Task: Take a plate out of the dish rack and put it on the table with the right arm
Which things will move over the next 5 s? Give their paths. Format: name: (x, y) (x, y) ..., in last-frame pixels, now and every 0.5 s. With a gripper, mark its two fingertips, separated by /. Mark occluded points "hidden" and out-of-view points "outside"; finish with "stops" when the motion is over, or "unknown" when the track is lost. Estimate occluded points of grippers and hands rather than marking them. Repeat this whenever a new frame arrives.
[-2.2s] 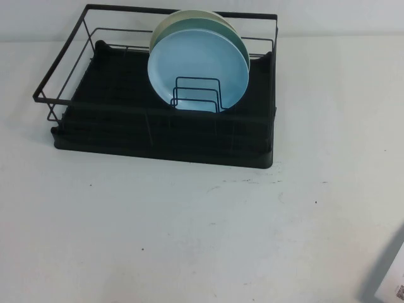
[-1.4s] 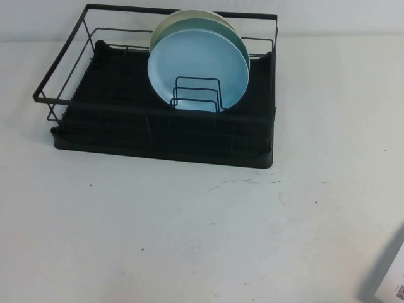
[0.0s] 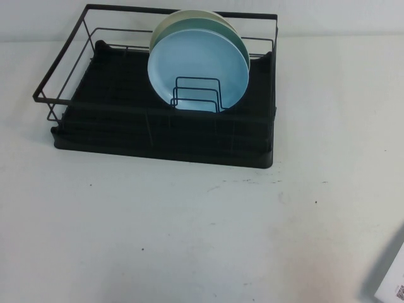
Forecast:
light blue plate: (198, 71) (198, 71) (198, 71) (198, 71) (198, 71) (198, 71) (198, 71) (198, 72) (198, 73) (198, 67) (199, 51)
robot's right gripper: outside (360, 99)/(360, 99) (264, 55)/(269, 52) (222, 56)/(234, 44) (215, 53)/(227, 41) (217, 51)/(229, 39) (218, 64)/(229, 52) (206, 44)/(216, 30) (212, 50)/(222, 36) (215, 53)/(223, 43) (220, 41)/(223, 38)

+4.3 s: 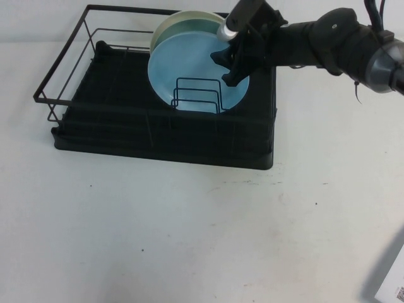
light blue plate: (198, 73) (199, 58) (199, 42) (199, 27) (186, 120) (179, 185) (182, 213) (183, 215) stops
robot's right gripper: (213, 56)/(223, 43) (220, 46)/(223, 43) (221, 7)/(225, 3) outside (242, 89)/(246, 87) (219, 174)/(223, 174) (220, 205)/(224, 205) (220, 203)/(239, 206) (243, 173)/(245, 173) (335, 205)/(335, 205) (380, 221)/(381, 221)

